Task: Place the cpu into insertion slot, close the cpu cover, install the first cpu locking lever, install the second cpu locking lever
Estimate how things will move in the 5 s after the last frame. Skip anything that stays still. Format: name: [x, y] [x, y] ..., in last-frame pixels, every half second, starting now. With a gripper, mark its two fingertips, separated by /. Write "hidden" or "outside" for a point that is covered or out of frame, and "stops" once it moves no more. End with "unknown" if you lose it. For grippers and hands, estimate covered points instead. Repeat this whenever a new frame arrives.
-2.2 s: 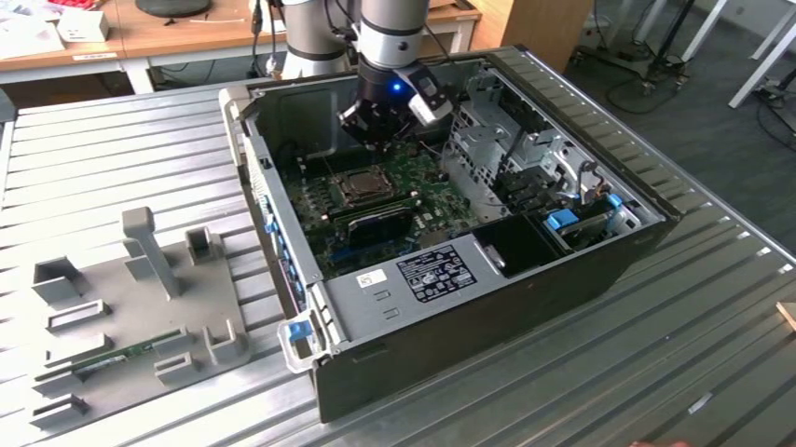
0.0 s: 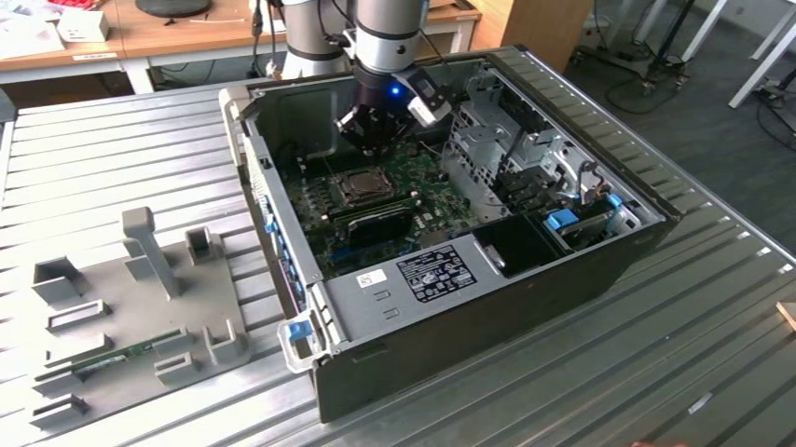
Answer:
gripper: [374, 161]/[374, 161] [370, 163]/[370, 163] [369, 163]/[369, 163] [369, 164]/[369, 164] [369, 165]/[369, 165] [369, 165]/[369, 165] [365, 167]/[365, 167] [363, 168]/[363, 168] [360, 169]/[360, 169] stops

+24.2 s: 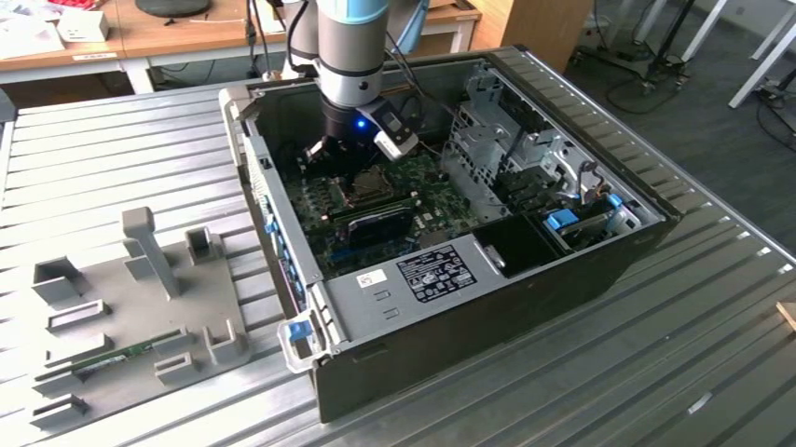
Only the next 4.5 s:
gripper: [349, 187]/[349, 187] [349, 187]/[349, 187] [349, 187]/[349, 187] [350, 187]/[349, 187] [350, 184]/[349, 184] [350, 181]/[349, 181] [350, 177]/[349, 177] [350, 177]/[349, 177] [352, 176]/[352, 176] [360, 174]/[360, 174]

